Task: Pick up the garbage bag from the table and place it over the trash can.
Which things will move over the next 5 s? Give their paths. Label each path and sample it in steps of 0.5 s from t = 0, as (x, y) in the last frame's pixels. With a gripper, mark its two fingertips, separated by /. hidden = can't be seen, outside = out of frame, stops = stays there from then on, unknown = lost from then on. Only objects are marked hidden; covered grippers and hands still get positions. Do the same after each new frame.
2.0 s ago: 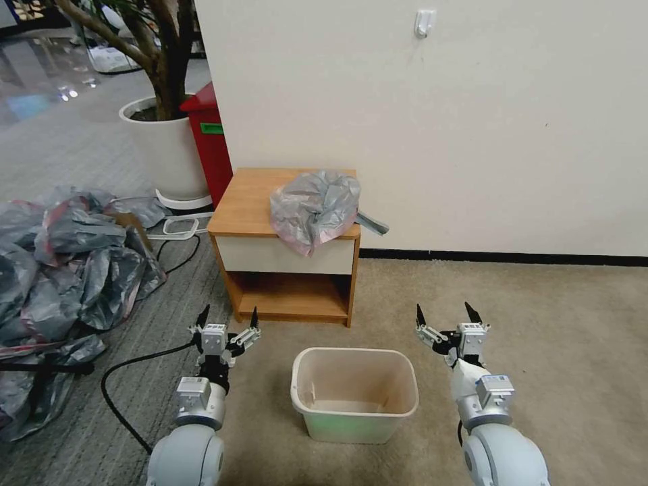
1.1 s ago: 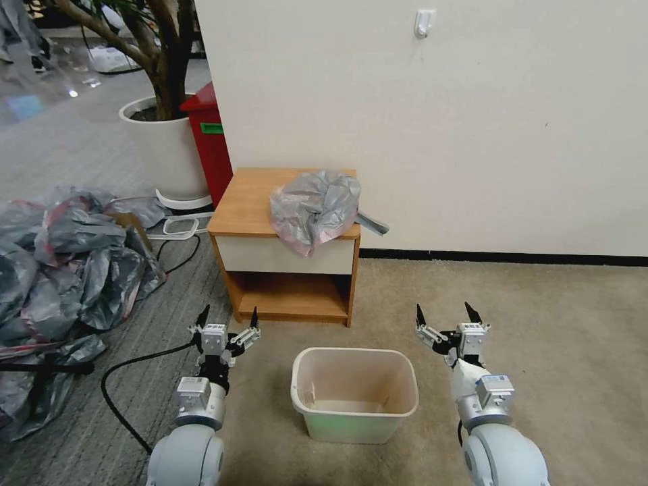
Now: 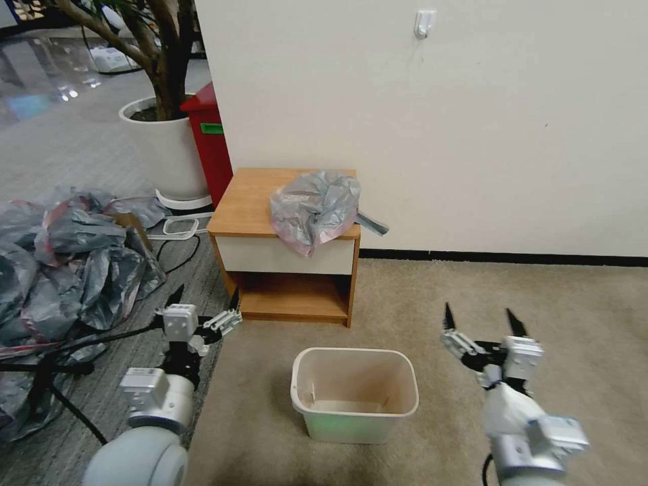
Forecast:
gray garbage bag: (318, 212) (318, 212) (318, 212) (318, 212) (318, 212) (317, 211) (312, 211) (306, 225) (300, 255) (298, 337) (304, 373)
robot's left gripper: (184, 285)/(238, 286) (182, 286)/(239, 289) (164, 307)/(224, 310) (160, 314)/(220, 317) (166, 317)/(225, 320) (165, 321)/(224, 324) (166, 317)/(225, 320) (166, 308)/(226, 312) (172, 298)/(231, 303) (177, 292)/(235, 299) (180, 293)/(237, 300)
robot's right gripper: (509, 311)/(450, 305) (499, 322)/(443, 314) (474, 310)/(430, 300) (420, 264)/(407, 238) (388, 252)/(386, 221) (379, 236)/(379, 216) (377, 223)/(377, 219) (377, 218)/(377, 218) (379, 243)/(379, 243) (376, 313)/(375, 312) (384, 353)/(384, 353)

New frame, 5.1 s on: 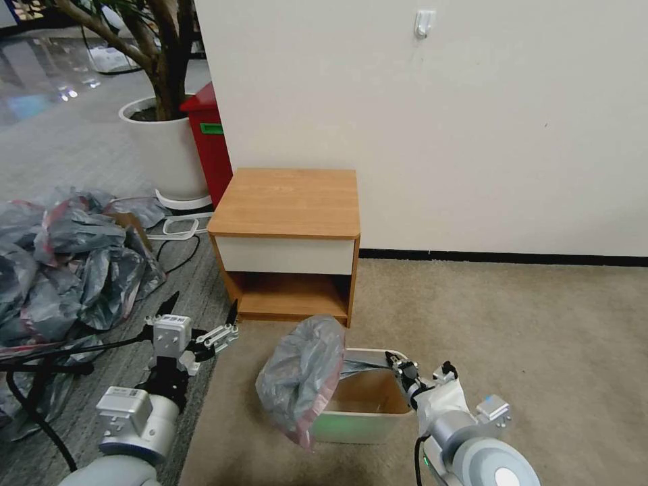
gray garbage bag: (306, 378) (305, 379) (307, 382) (308, 383) (319, 382) (336, 382) (340, 381) (339, 385) (342, 377) (345, 360) (347, 356)
beige trash can: (354, 394) (354, 394) (354, 394) (354, 394) (354, 394) (354, 394) (356, 394) (359, 399) (361, 392) (362, 375) (361, 372)
robot's left gripper: (180, 293)/(238, 300) (176, 292)/(235, 298) (203, 306)/(257, 313) (244, 331)/(279, 340) (263, 347)/(294, 356) (283, 348)/(313, 359) (288, 358)/(309, 365) (296, 371)/(313, 376) (304, 348)/(307, 349) (306, 330)/(309, 331) (305, 332)/(309, 332)
robot's right gripper: (387, 356)/(387, 355) (403, 374)/(395, 352) (434, 372)/(418, 333) (430, 370)/(413, 333) (428, 378)/(410, 341) (427, 379)/(407, 343) (432, 379)/(412, 343) (436, 378)/(415, 343) (418, 353)/(386, 337) (394, 355)/(361, 345) (386, 344)/(369, 338)

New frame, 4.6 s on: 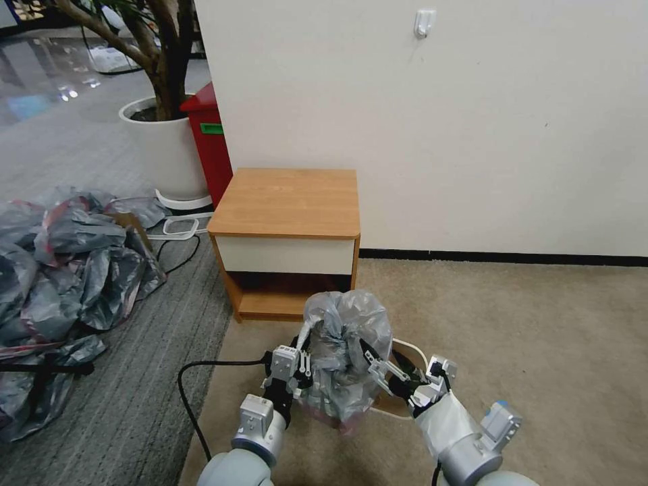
gray garbage bag: (345, 356) (348, 356) (350, 355) (359, 350) (361, 350) (349, 335) (338, 321) (339, 315) (340, 311) (336, 309) (330, 306)
beige trash can: (362, 372) (361, 372) (359, 373) (358, 368) (353, 361) (342, 343) (332, 327) (331, 322) (331, 319) (328, 316) (324, 313)
robot's left gripper: (307, 330)/(310, 331) (305, 333)/(308, 333) (301, 338)/(305, 338) (299, 336)/(302, 337) (296, 330)/(300, 330) (287, 326)/(290, 326) (271, 305)/(274, 305) (272, 300)/(275, 299) stops
robot's right gripper: (394, 353)/(362, 343) (384, 343)/(370, 338) (397, 325)/(397, 325) (425, 305)/(425, 305) (433, 331)/(430, 329) (436, 329)/(416, 315) (410, 353)/(375, 330) (391, 347)/(357, 326) (379, 341)/(352, 325) (369, 335)/(361, 330) (373, 332)/(373, 332)

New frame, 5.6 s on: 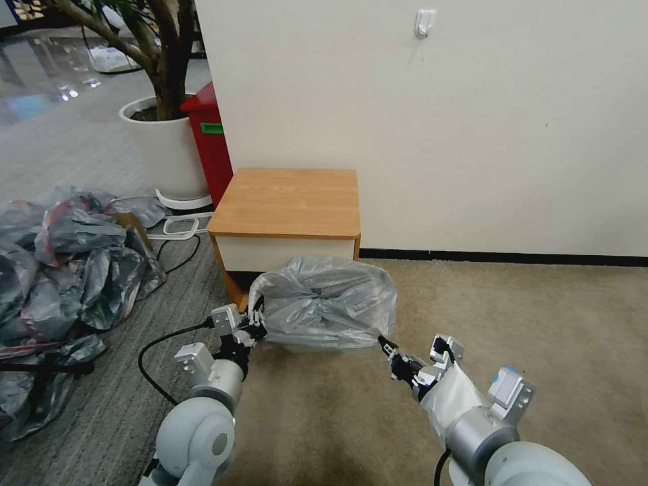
gray garbage bag: (323, 303) (322, 304) (324, 308) (327, 308) (329, 308) (332, 306) (329, 314) (328, 313) (325, 316) (326, 314) (323, 308)
robot's right gripper: (381, 340)/(381, 340) (412, 330)/(393, 320) (414, 295)/(383, 282) (407, 294)/(384, 279) (399, 285)/(392, 280) (401, 277)/(401, 277) (397, 295)/(396, 295) (390, 297)/(390, 297) (387, 307)/(387, 307) (384, 305)/(384, 305) (395, 304)/(389, 302)

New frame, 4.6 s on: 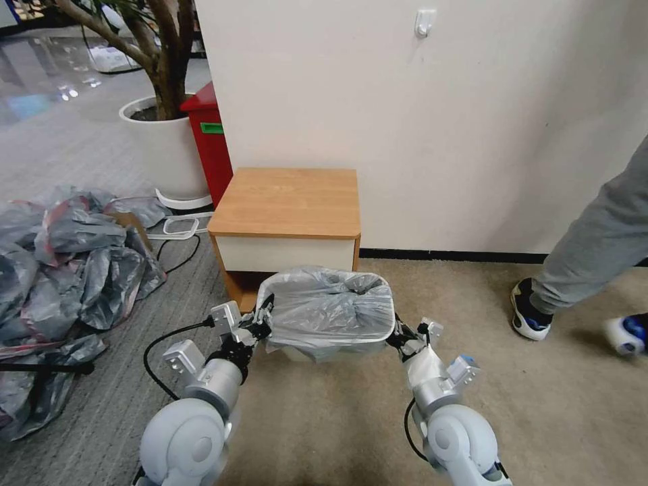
gray garbage bag: (326, 313) (322, 307) (319, 312) (315, 318) (314, 323) (320, 326) (325, 328) (329, 332) (339, 334) (347, 335) (348, 334)
beige trash can: (326, 316) (321, 310) (318, 316) (315, 321) (314, 327) (320, 329) (325, 331) (329, 334) (339, 335) (346, 336) (347, 335)
robot's left gripper: (270, 295)/(273, 294) (264, 294)/(267, 293) (255, 296)/(258, 296) (255, 298)/(258, 298) (262, 293)/(265, 293) (267, 290)/(270, 291) (274, 290)/(277, 291) (276, 291)/(279, 291) (286, 291)/(289, 292) (291, 292)/(295, 293) (293, 291)/(297, 292)
robot's right gripper: (386, 309)/(386, 309) (401, 302)/(391, 299) (417, 255)/(386, 250) (327, 286)/(306, 307) (304, 317)/(303, 318) (304, 316)/(304, 316) (306, 316)/(306, 316) (310, 313)/(310, 313) (306, 315)/(306, 315) (309, 318)/(309, 318) (310, 319)/(310, 320)

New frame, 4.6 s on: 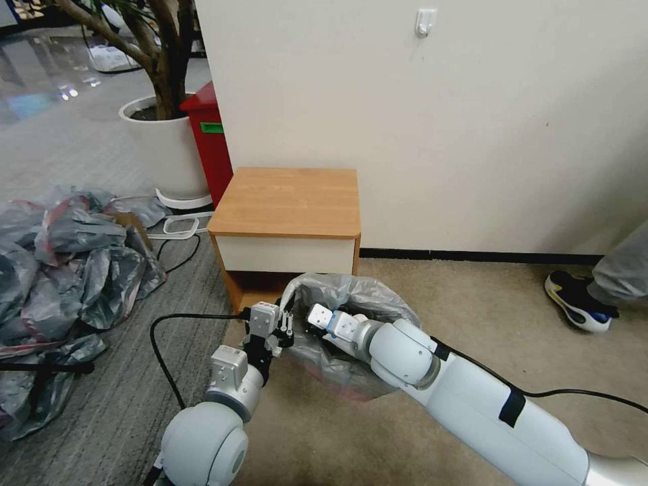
gray garbage bag: (348, 335) (348, 334) (348, 333) (344, 336) (338, 333) (332, 332) (331, 340) (339, 364) (347, 387) stops
beige trash can: (347, 336) (347, 335) (347, 334) (343, 337) (337, 335) (331, 335) (330, 344) (338, 368) (346, 391) stops
robot's left gripper: (292, 292)/(295, 293) (295, 291)/(298, 292) (289, 291)/(292, 292) (287, 299)/(290, 300) (281, 302)/(284, 302) (274, 308)/(276, 307) (275, 324)/(277, 324) (283, 349)/(286, 348) (284, 365)/(292, 363) (270, 367)/(301, 363) (214, 310)/(264, 314)
robot's right gripper: (309, 318)/(309, 318) (311, 320)/(311, 321) (307, 319)/(307, 320) (300, 318)/(300, 318) (299, 316)/(299, 316) (313, 294)/(313, 294) (415, 269)/(396, 273) (471, 300)/(423, 299) (472, 299)/(420, 298) (475, 297)/(423, 295) (488, 324)/(435, 319)

